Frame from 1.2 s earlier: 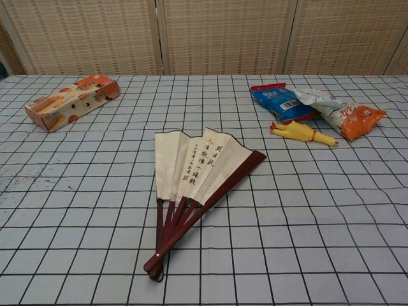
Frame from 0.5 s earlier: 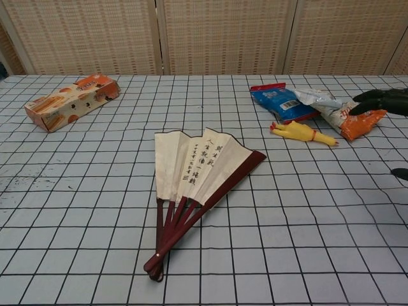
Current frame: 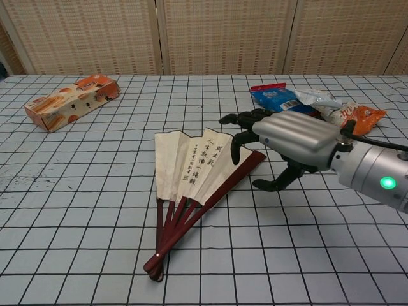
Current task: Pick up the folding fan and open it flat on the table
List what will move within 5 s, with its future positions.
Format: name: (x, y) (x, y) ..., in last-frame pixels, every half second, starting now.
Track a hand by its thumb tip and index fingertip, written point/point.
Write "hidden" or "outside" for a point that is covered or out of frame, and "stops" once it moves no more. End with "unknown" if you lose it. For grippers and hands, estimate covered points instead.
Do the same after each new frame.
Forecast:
folding paper fan with dark red ribs: (194, 182) (194, 182) (193, 182) (188, 177) (163, 158) (129, 125) (118, 92) (115, 100) (120, 97) (135, 87) (149, 87)
right robot hand: (253, 183)/(236, 163) (237, 194)/(223, 176) (224, 197)/(215, 183) (216, 188)/(212, 176) (201, 155)/(200, 144) (169, 113)/(174, 102) (135, 84)/(145, 74) (123, 85)/(133, 75) (123, 67)/(134, 53) (154, 51)/(165, 36) (187, 57)/(197, 43)
left robot hand: outside outside outside outside outside outside (70, 137)/(74, 124) (90, 130)/(92, 122) (82, 126)/(79, 119) (54, 115)/(48, 107) (33, 106)/(27, 96)

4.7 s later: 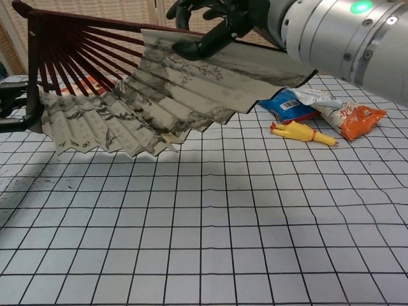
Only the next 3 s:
folding paper fan with dark red ribs: (143, 84) (153, 89) (163, 125) (207, 167) (257, 185) (256, 201) (256, 201)
right robot hand: (173, 47)/(183, 31) (196, 63)/(207, 51) (225, 106)/(234, 94) (302, 182)/(298, 167) (368, 210)/(357, 185) (402, 220)/(332, 181) outside
left robot hand: (40, 109)/(33, 101) (28, 105)/(23, 93) (17, 131)/(26, 107) (3, 143)/(18, 114) (0, 148)/(12, 116) (0, 156)/(15, 126) outside

